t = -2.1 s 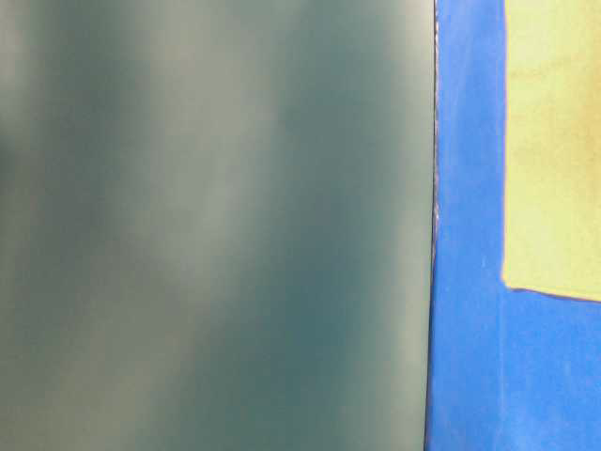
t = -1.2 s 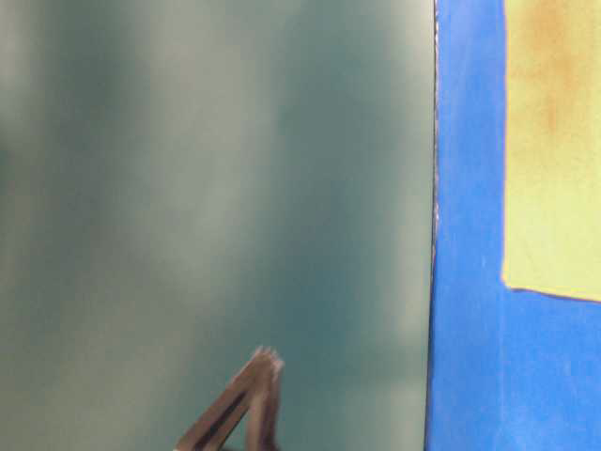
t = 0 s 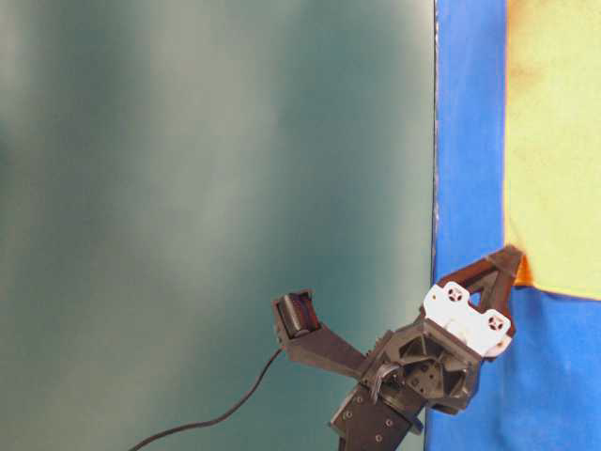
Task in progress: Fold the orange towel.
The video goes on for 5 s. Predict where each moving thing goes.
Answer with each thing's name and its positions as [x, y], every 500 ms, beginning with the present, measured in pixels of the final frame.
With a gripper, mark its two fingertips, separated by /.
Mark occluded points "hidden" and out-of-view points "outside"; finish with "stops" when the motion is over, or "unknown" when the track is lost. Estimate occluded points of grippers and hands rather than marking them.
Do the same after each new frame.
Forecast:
orange towel: [553, 147] [553, 145] [540, 150] [533, 146] [532, 144] [562, 149] [591, 154] [596, 155] stops
left gripper: [511, 246]/[520, 252] [517, 256]/[523, 273] [448, 254]/[457, 260] [452, 257]/[461, 265] [466, 263]/[475, 271] [527, 275]/[532, 281] [587, 287]/[590, 292] [599, 282]/[599, 296] [559, 269]/[583, 279] [508, 255]/[561, 258] [593, 271]/[599, 283]

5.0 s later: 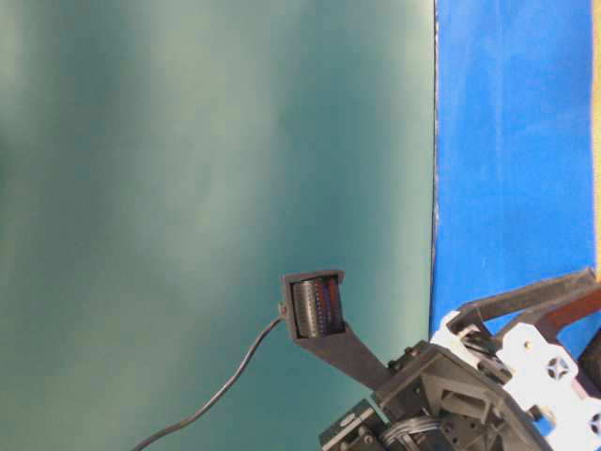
orange towel: [596, 155] [595, 148] [553, 154] [511, 159] [490, 143] [483, 51] [462, 36] [458, 15] [507, 18] [533, 75] [543, 95]
left gripper: [593, 271]/[599, 283] [599, 272]/[599, 275] [516, 270]/[519, 277] [430, 268]/[437, 278] [381, 234]/[389, 244] [373, 72]/[383, 80] [357, 0]/[371, 0] [403, 0]/[417, 0] [519, 3]/[531, 5] [585, 23]/[587, 31] [574, 50]/[599, 46]
right gripper: outside outside outside outside outside [347, 18]/[355, 11] [336, 85]/[344, 79] outside outside [424, 148]/[431, 142] [427, 152]/[437, 144]

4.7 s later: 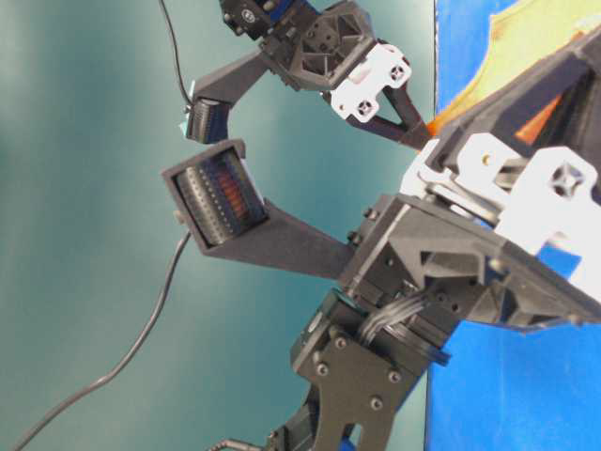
orange towel: [540, 89] [545, 99] [543, 99] [543, 99] [543, 99] [543, 99] [543, 99] [544, 100] [546, 101] [542, 99] [535, 96]
left gripper: [599, 27]/[599, 36] [554, 66]/[599, 53] [321, 189]/[351, 200] [279, 323]/[302, 339] [288, 329]/[311, 345] [326, 274]/[345, 286] [415, 180]/[425, 186] [482, 168]/[491, 173] [489, 170]/[497, 176] [479, 171]/[487, 177] [468, 167]/[476, 173]
right gripper: [424, 149]/[431, 142] [430, 154]/[441, 146] [363, 107]/[371, 102] outside outside outside outside [483, 43]/[490, 36] [498, 51]/[504, 44] [487, 46]/[493, 38] outside

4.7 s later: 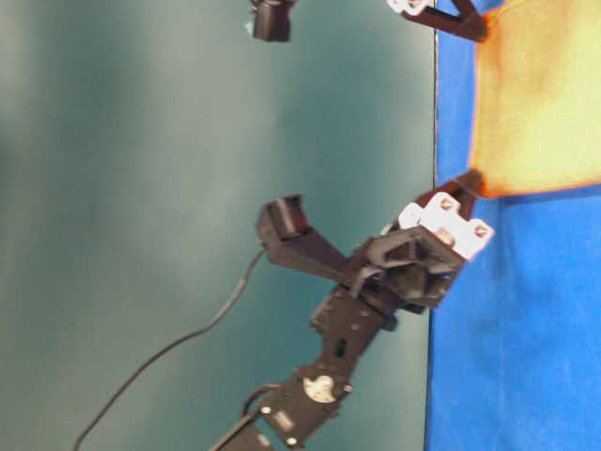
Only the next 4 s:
orange towel: [539, 98] [532, 95] [524, 92] [563, 92] [576, 91] stops
left gripper: [473, 170]/[481, 176] [464, 164]/[472, 170] [454, 159]/[463, 165] [546, 153]/[557, 164] [599, 155]/[599, 163] [599, 146]/[599, 160] [454, 190]/[510, 199] [330, 324]/[361, 351] outside

